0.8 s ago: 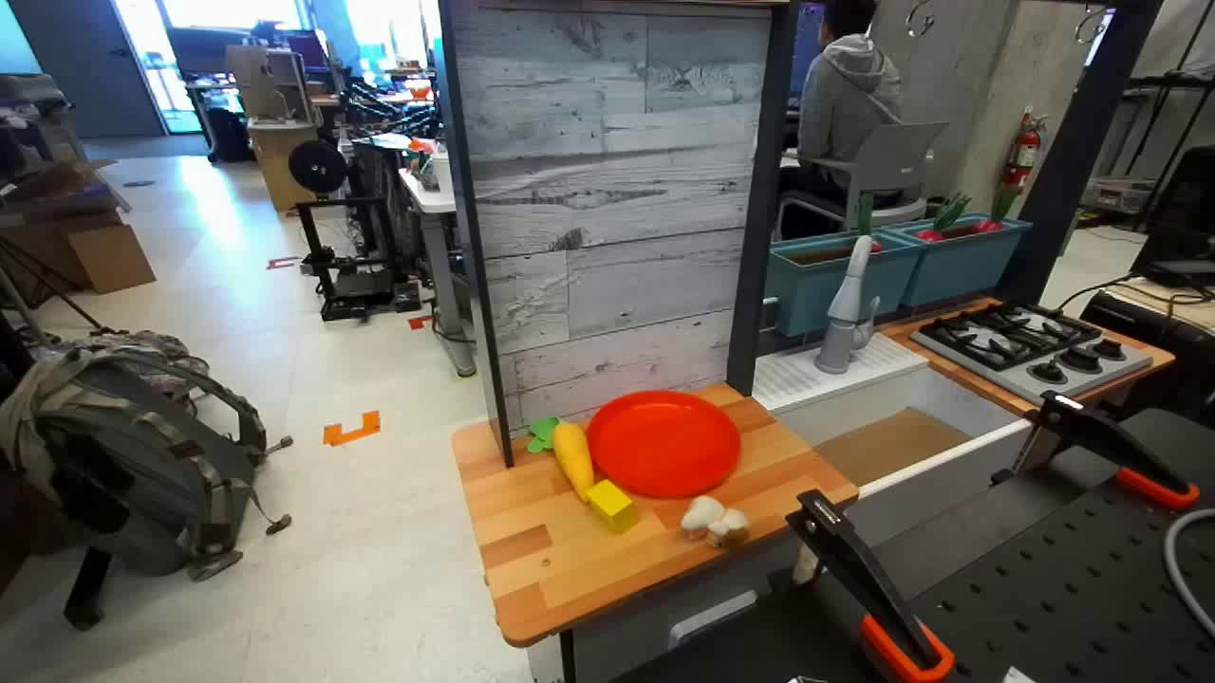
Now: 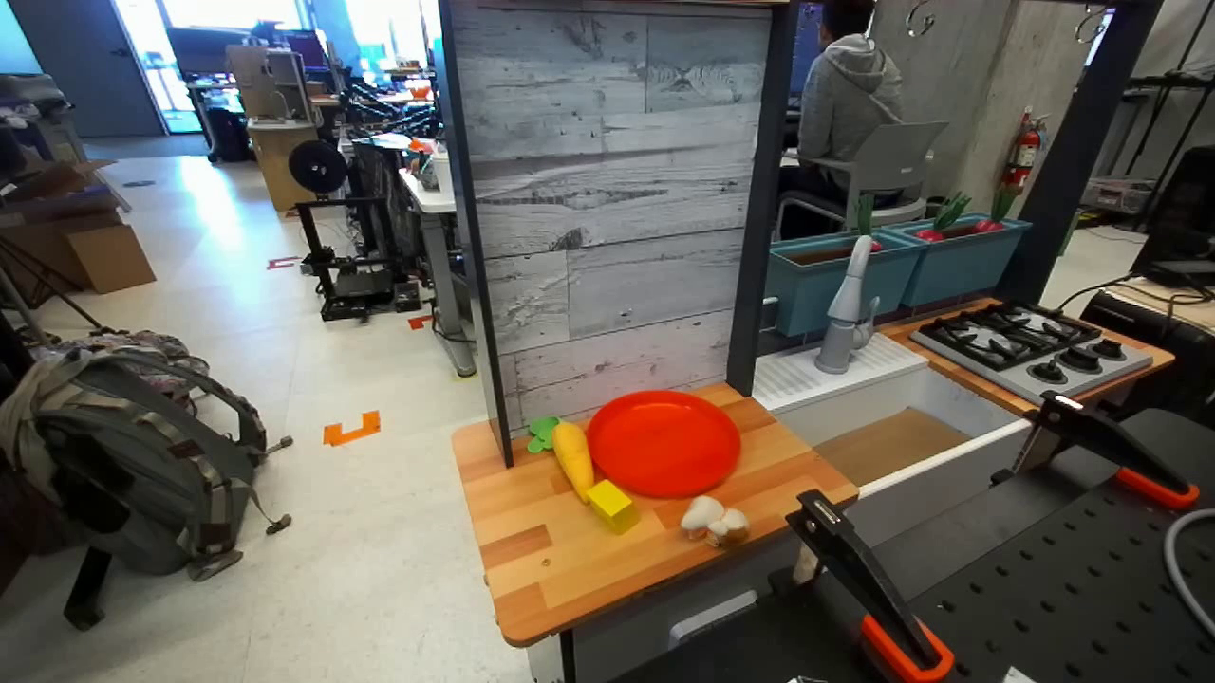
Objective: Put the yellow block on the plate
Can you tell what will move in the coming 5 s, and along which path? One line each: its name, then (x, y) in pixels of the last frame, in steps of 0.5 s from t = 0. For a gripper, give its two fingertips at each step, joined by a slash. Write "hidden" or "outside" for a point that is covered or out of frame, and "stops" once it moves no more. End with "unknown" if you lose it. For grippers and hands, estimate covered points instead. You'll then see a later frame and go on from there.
black two-finger gripper: outside outside outside (710, 295)/(801, 249) (678, 364)/(768, 320) (646, 434)/(735, 390) (617, 515)/(701, 465) (592, 541)/(672, 490) (588, 539)/(651, 498) (589, 532)/(631, 505) (603, 515)/(632, 496)

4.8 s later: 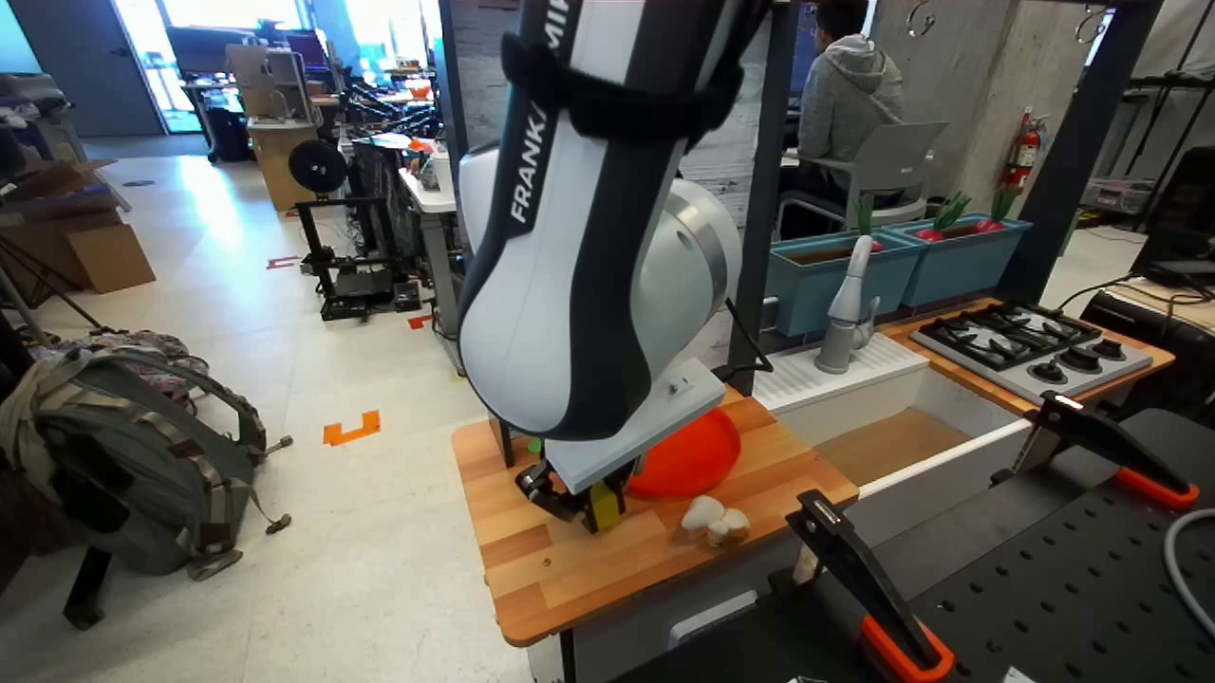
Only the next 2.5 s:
yellow block: (598, 505) (631, 473) (663, 441) (690, 418) (689, 426) (678, 429)
black two-finger gripper: (590, 527)/(619, 508) (623, 496)/(651, 478) (655, 464)/(683, 447) (682, 440)/(709, 425) (680, 448)/(709, 432) (663, 450)/(702, 431)

